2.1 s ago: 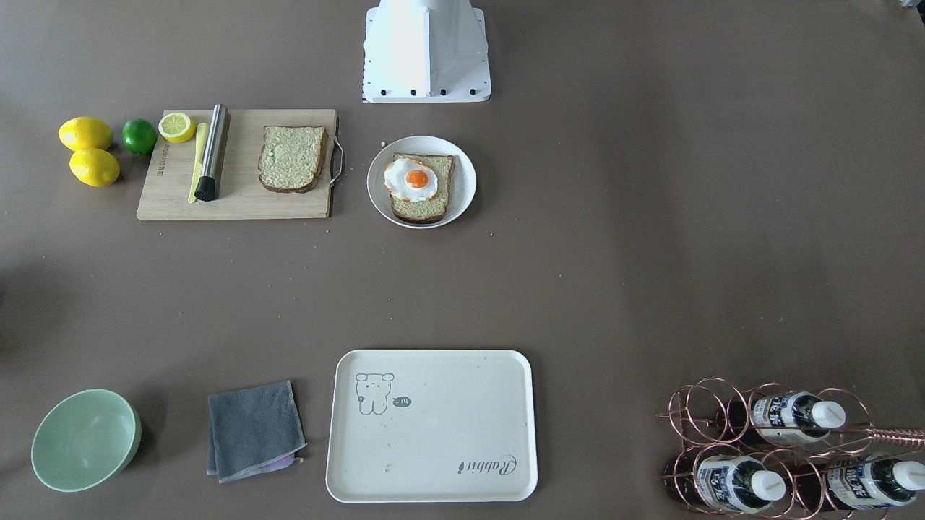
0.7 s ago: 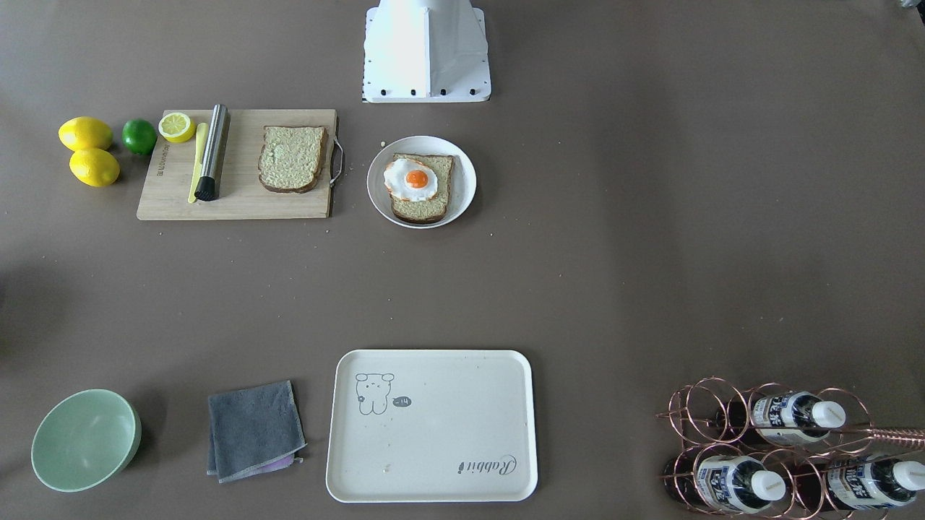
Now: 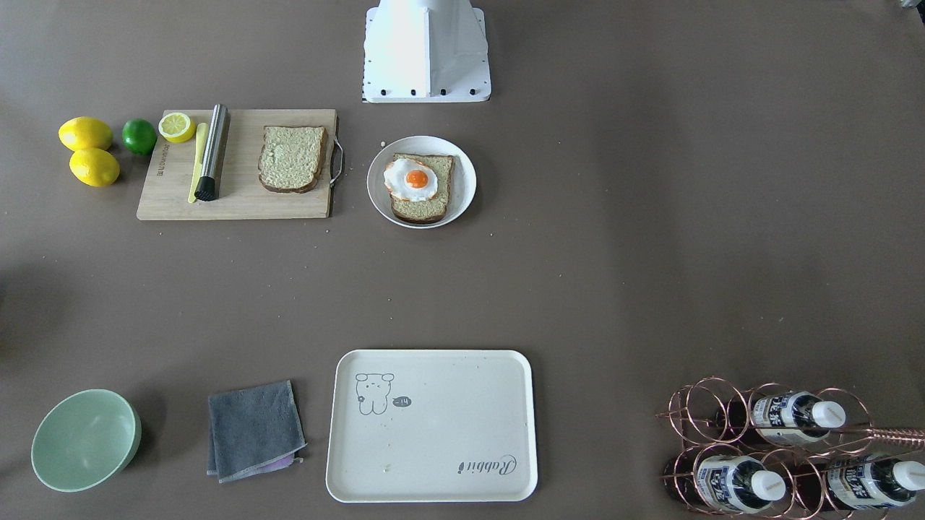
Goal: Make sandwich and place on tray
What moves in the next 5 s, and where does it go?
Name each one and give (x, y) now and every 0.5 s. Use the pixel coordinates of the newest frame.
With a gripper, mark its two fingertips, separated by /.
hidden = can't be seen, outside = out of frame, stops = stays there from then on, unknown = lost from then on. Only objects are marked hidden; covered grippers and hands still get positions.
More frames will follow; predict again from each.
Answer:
robot's right gripper: outside outside outside outside (77, 153)/(30, 156) (197, 143)/(153, 147) (274, 138)/(234, 145) (279, 147)/(244, 151) (277, 155)/(245, 158) (277, 159)/(249, 162) (277, 159)/(253, 161)

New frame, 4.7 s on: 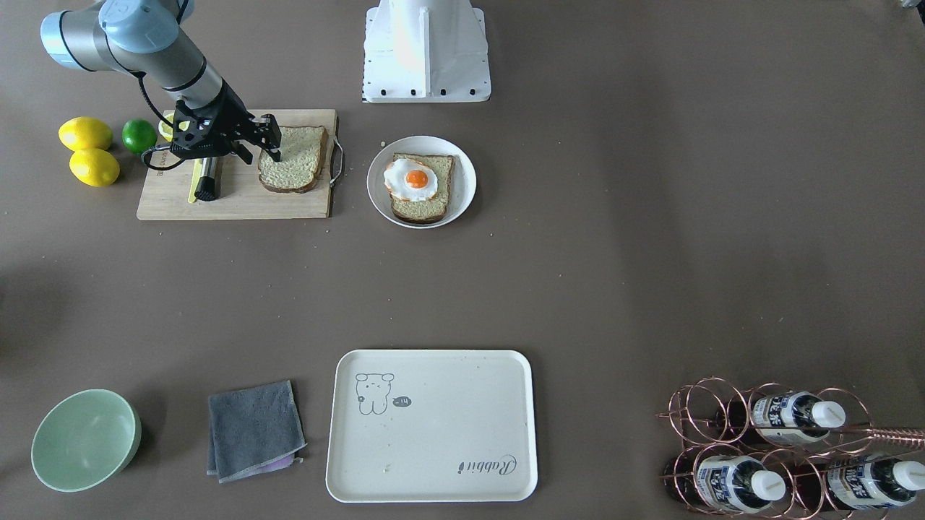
plain bread slice: (292, 157) (294, 157) (295, 157) (296, 157) (324, 157) (351, 157) (375, 159) (393, 164) (411, 169) (421, 173) (421, 177)
robot's right gripper: (277, 159)/(251, 161) (277, 158)/(255, 160) (275, 156)/(272, 156) (270, 153)/(266, 153) (281, 146)/(279, 147) (323, 152)/(321, 153) (355, 152)/(353, 153) (380, 154)/(377, 155) (393, 163)/(390, 163) (398, 168)/(396, 169) (398, 171)/(395, 172)

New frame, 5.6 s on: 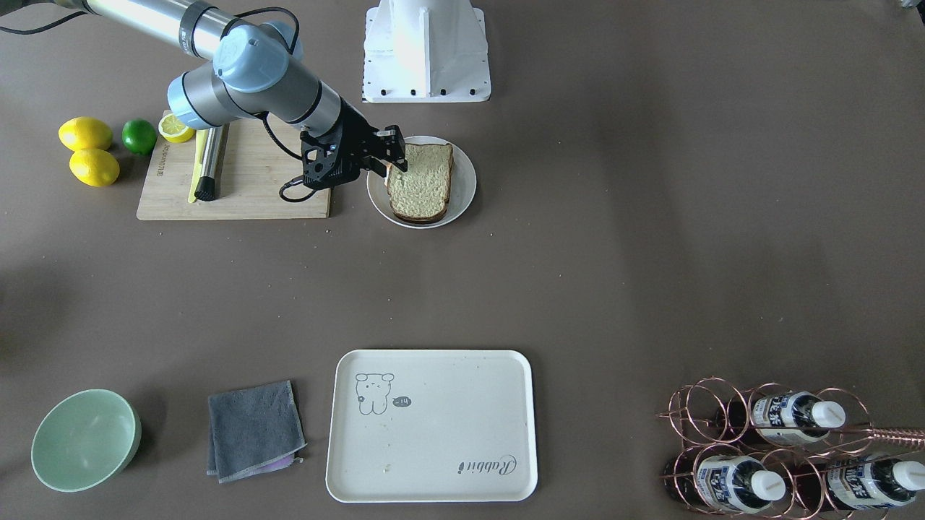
robot's left gripper: outside outside outside/(913, 117) (908, 130)/(859, 117) (835, 135)/(791, 121) (754, 150)/(711, 135) (670, 160)/(627, 148) (589, 171)/(546, 159) (522, 180)/(481, 169) (497, 180)/(465, 170) (487, 184)/(461, 176)
robot's right gripper: (403, 170)/(388, 174) (391, 149)/(351, 160) (339, 152)/(298, 162) (264, 165)/(223, 173) (174, 172)/(133, 182) (105, 181)/(62, 191) (17, 186)/outside outside outside stops

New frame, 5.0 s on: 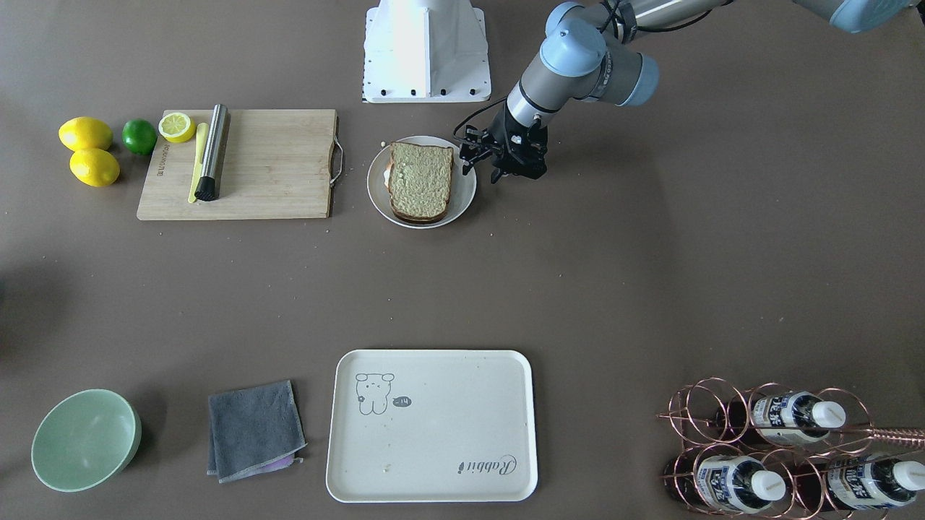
plain bread slice: (421, 181) (421, 181) (421, 181) (422, 203) (425, 238) (427, 273) (427, 331) (426, 389) (422, 403) (419, 417) (422, 424)
round white plate: (422, 182) (422, 182) (422, 182) (424, 204) (428, 238) (431, 272) (431, 328) (430, 384) (427, 399) (425, 412) (428, 419)
bread slice with egg topping: (422, 188) (422, 188) (422, 188) (424, 210) (426, 244) (428, 279) (429, 335) (427, 391) (424, 405) (421, 418) (423, 426)
fried egg: (410, 179) (410, 179) (410, 179) (412, 201) (414, 235) (417, 269) (417, 325) (416, 381) (413, 396) (411, 410) (412, 417)
robot's left gripper: (487, 184)/(461, 176) (479, 184)/(459, 179) (476, 187)/(458, 182) (467, 186)/(465, 186) (465, 196)/(464, 196) (481, 254)/(479, 254) (488, 327)/(487, 328) (488, 377)/(487, 377) (487, 391)/(486, 391) (483, 399)/(481, 399) (485, 404)/(484, 404)

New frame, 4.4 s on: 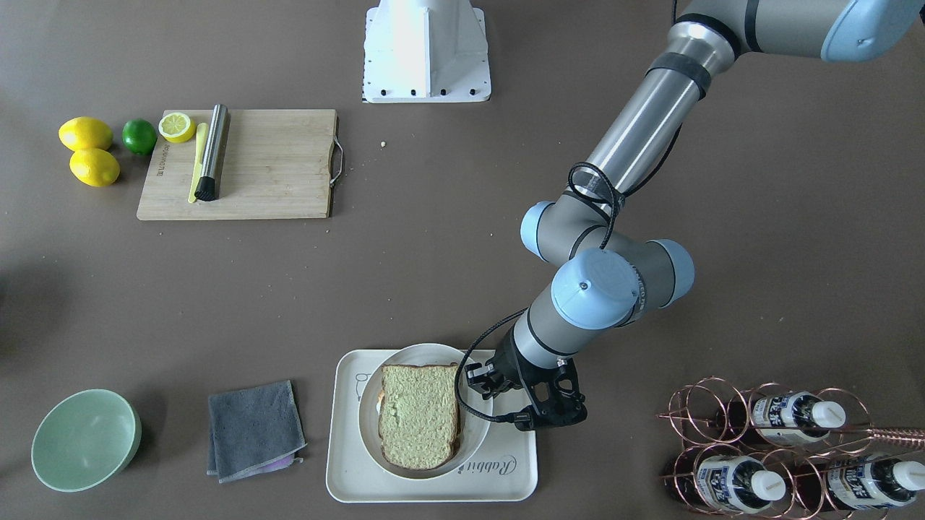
robot's left gripper: (483, 398)/(481, 398) (485, 404)/(484, 404) (483, 406)/(482, 406) (494, 405)/(473, 408) (509, 410)/(481, 414) (594, 344)/(567, 344) (751, 252)/(718, 248) (897, 187)/(854, 179) outside outside outside

